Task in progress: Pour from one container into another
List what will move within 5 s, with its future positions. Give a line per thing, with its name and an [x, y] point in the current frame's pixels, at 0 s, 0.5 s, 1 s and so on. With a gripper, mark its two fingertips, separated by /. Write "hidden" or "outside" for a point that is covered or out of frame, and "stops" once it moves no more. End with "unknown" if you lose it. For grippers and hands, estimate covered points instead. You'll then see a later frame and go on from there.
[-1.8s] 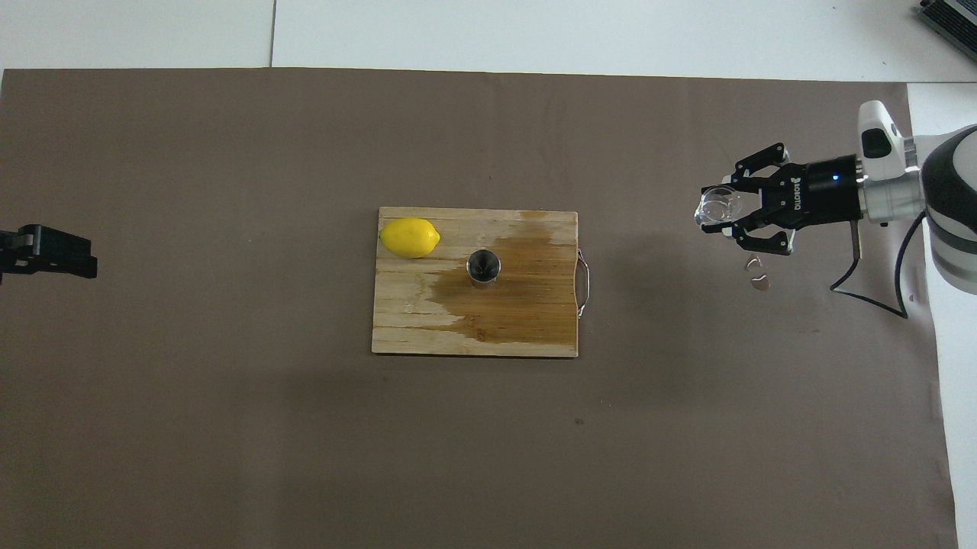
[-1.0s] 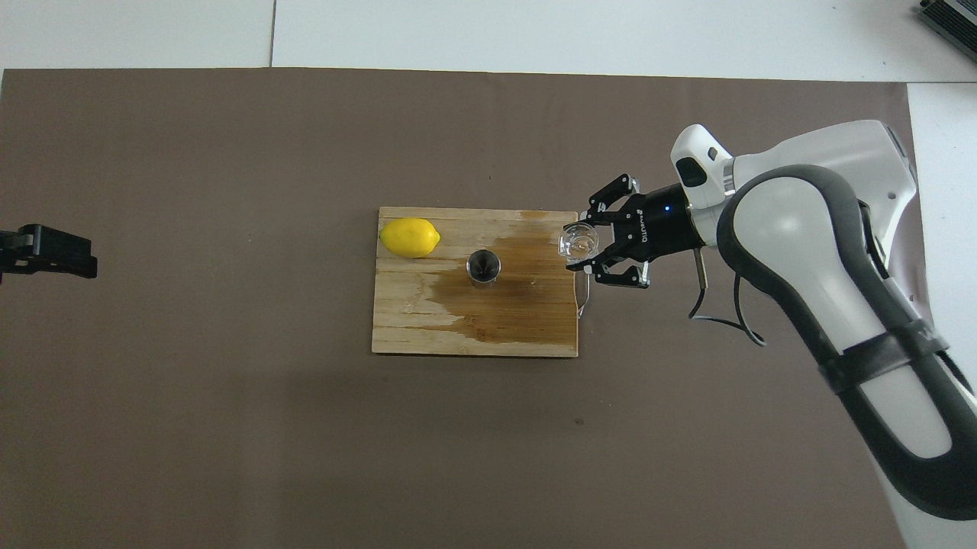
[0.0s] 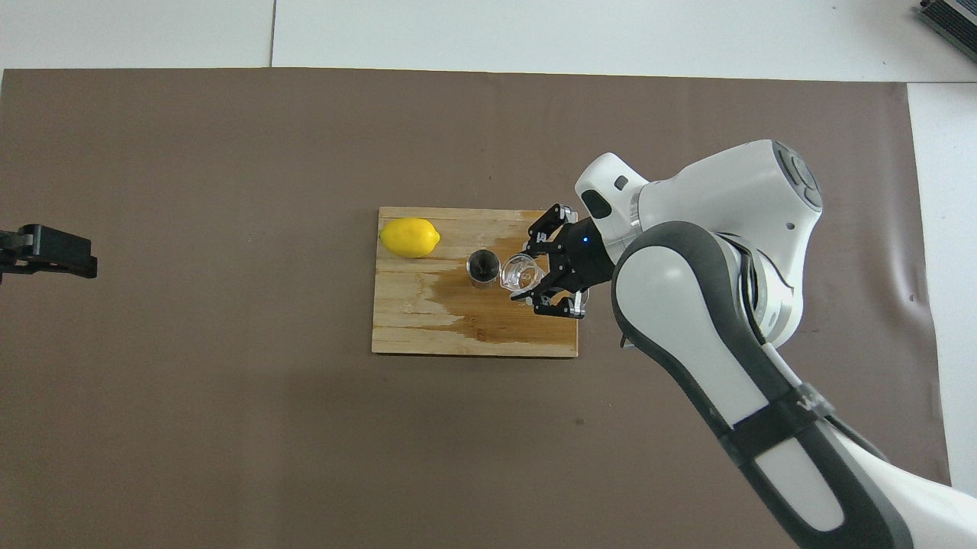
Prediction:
small clear glass: [521, 274] [522, 266] [508, 259] [507, 253] [508, 257] [506, 264] [504, 268] [502, 267] [501, 267] hidden hidden
robot's right gripper: [514, 264]/[516, 297] [520, 255]/[520, 288] [510, 249]/[507, 281] [515, 236]/[511, 268] [509, 247]/[505, 279] [513, 254]/[511, 286] stops

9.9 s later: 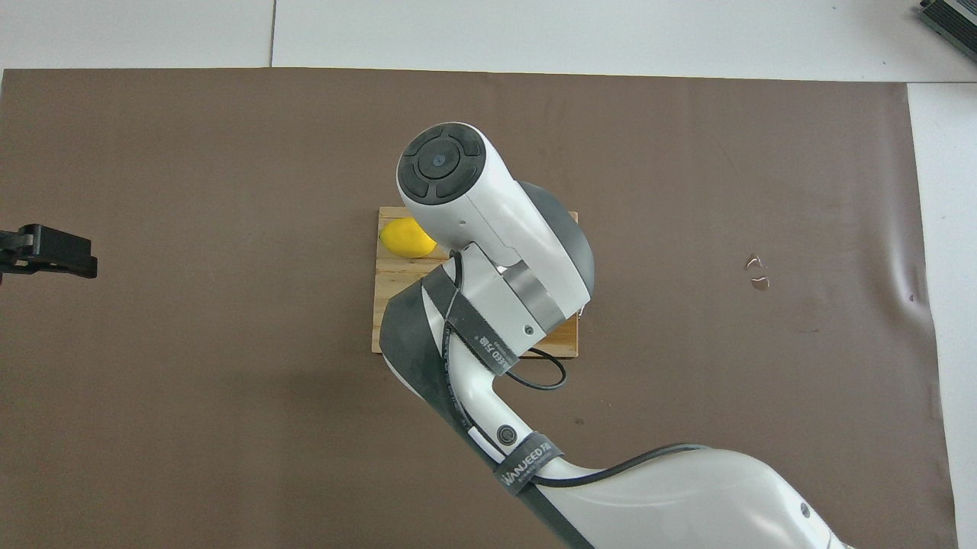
small clear glass: hidden hidden hidden hidden hidden hidden [716, 207] [747, 226] [768, 254] [766, 268] [764, 272]
robot's right gripper: [514, 254]/[505, 285] [517, 251]/[508, 282] [517, 248]/[508, 279] [510, 248]/[502, 279] [520, 228]/[508, 258] [609, 196]/[600, 225] [709, 203]/[707, 231] [764, 236]/[765, 264] [755, 243]/[756, 271] [754, 258]/[757, 285] [756, 248]/[761, 294]

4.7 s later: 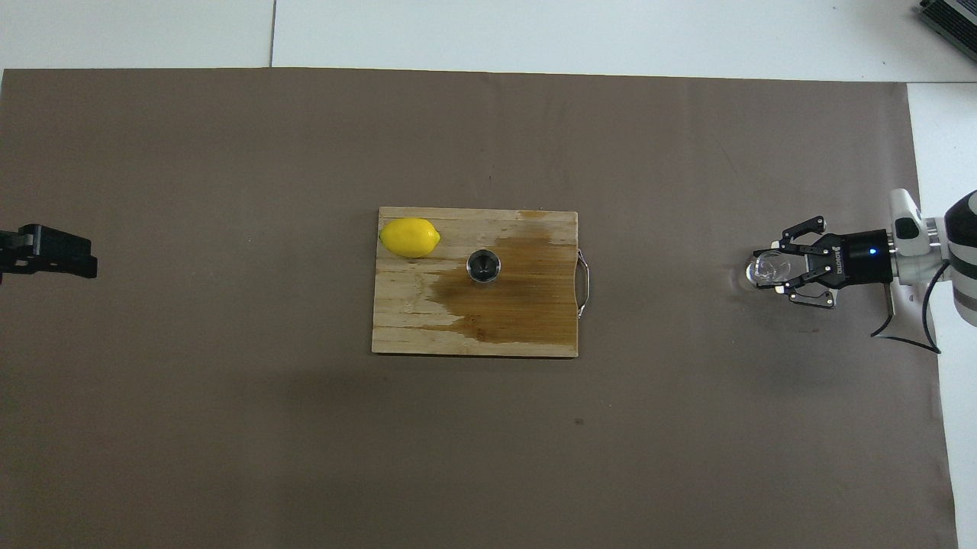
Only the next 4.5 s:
robot's right gripper: [753, 259]/[756, 286] [765, 237]/[769, 290] [817, 186]/[800, 239] [851, 188]/[801, 222] [922, 234]/[846, 239] outside/[904, 278] outside/[900, 288] [972, 278]/[883, 276] [973, 259]/[880, 263] [949, 257]/[859, 261]

